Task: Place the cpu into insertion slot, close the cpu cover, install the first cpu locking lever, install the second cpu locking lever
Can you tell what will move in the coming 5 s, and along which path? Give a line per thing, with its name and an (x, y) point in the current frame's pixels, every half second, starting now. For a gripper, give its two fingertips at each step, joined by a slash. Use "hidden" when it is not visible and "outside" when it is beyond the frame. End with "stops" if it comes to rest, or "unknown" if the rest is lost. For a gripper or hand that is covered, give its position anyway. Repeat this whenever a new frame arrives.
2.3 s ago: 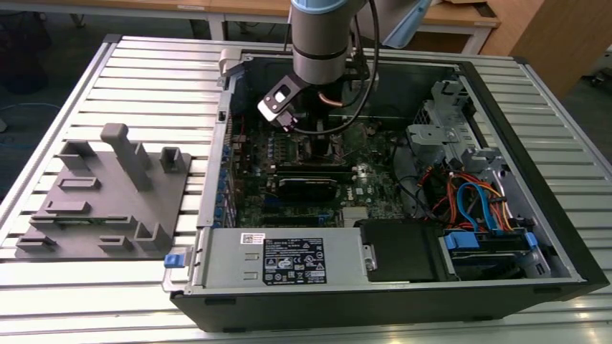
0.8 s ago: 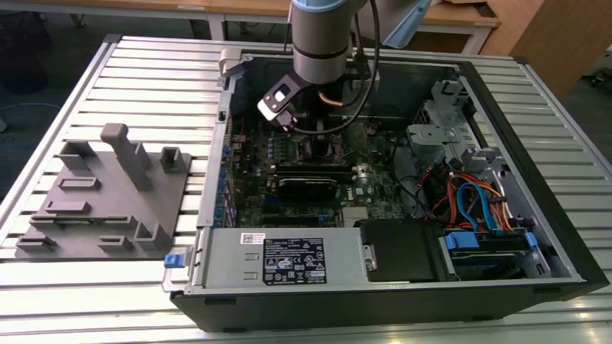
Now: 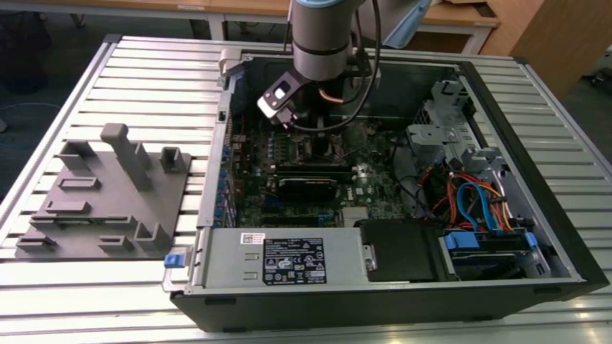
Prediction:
gripper: (319, 164)/(316, 144) (319, 163)/(317, 144) (318, 159)/(317, 149) (318, 156)/(317, 152) (318, 154)/(318, 154) (318, 154)/(318, 154) (318, 154)/(318, 154) (318, 154)/(318, 154) (318, 154)/(318, 154) (318, 152)/(318, 152) (318, 149)/(318, 148)

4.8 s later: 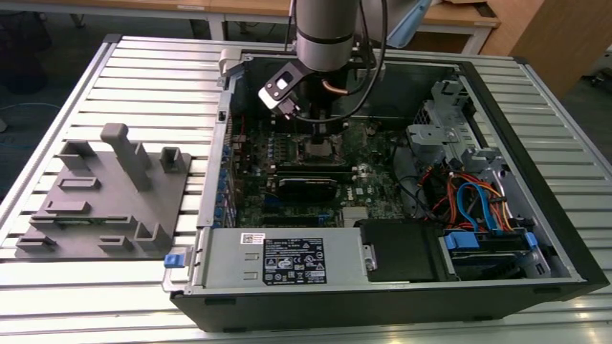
gripper: (318, 150)/(318, 150) (318, 144)/(318, 144) (318, 141)/(318, 141) (318, 139)/(318, 139) (317, 139)/(317, 139) (316, 139)/(316, 139) (319, 139)/(319, 139) (320, 139)/(320, 139) (320, 138)/(320, 138) (321, 135)/(321, 135) (321, 132)/(321, 132)

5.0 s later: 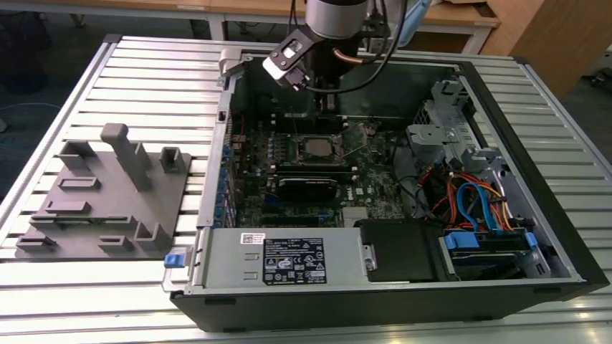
gripper: (321, 132)/(321, 132) (323, 132)/(323, 132) (326, 132)/(326, 132) (329, 132)/(329, 132) (332, 132)/(332, 132) (336, 132)/(336, 132) (341, 133)/(341, 133) (346, 133)/(346, 133) (351, 133)/(351, 133) (354, 134)/(354, 134) (359, 134)/(359, 134)

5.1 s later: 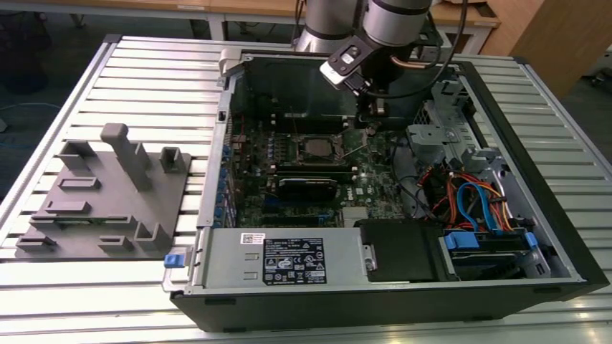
gripper: (360, 134)/(360, 134) (365, 134)/(365, 134) (370, 134)/(370, 134) (372, 134)/(372, 134) (376, 134)/(376, 134) (376, 135)/(376, 135) (375, 137)/(375, 136) stops

